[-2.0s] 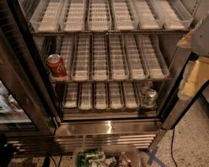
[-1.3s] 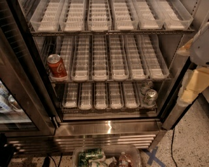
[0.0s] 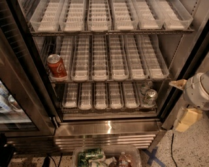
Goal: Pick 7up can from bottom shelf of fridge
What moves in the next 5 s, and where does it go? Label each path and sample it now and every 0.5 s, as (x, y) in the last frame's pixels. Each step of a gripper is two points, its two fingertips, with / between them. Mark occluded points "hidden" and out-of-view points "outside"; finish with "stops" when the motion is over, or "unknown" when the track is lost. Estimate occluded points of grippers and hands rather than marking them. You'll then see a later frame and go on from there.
robot gripper with yellow fingers: (169, 83)/(175, 131) (169, 90)/(171, 137) (166, 96)/(163, 140) (163, 100)/(157, 141) (162, 103)/(154, 142) (160, 105)/(152, 143) (163, 105)/(148, 136) (166, 106)/(147, 133) (167, 105)/(145, 129) (165, 104)/(142, 128) (163, 103)/(140, 125)

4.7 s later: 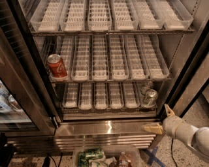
robot gripper with yellow fingers: (165, 104)/(142, 128) (162, 102)/(139, 124) (159, 101)/(139, 120) (157, 101)/(141, 116) (156, 101)/(144, 111) (155, 101)/(147, 106) (156, 100)/(146, 106) (158, 99)/(144, 106) (158, 98)/(143, 104) (157, 96)/(143, 102) (157, 95)/(142, 100)

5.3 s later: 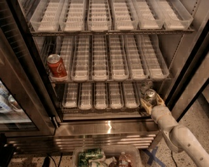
green 7up can: (149, 97) (149, 97) (149, 97) (149, 97) (149, 97) (148, 95) (148, 94) (148, 93) (147, 92) (146, 93) (144, 97)
robot gripper with yellow fingers: (156, 94)/(141, 99) (156, 93)/(139, 98) (155, 93)/(141, 97) (155, 93)/(141, 97) (155, 93)/(141, 97) (155, 92)/(141, 96) (155, 91)/(140, 95) (155, 90)/(140, 94) (154, 89)/(139, 94) (153, 90)/(139, 95) (150, 93)/(136, 99)

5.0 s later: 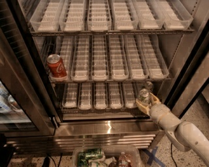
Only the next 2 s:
green 7up can: (144, 97) (144, 98) (140, 100) (126, 104) (125, 104)
silver-green soda can: (147, 89) (149, 94) (150, 97) stops
robot gripper with yellow fingers: (150, 93)/(136, 99) (150, 94)/(136, 101) (146, 95)/(132, 105) (131, 98)/(119, 110) (130, 98)/(118, 110)

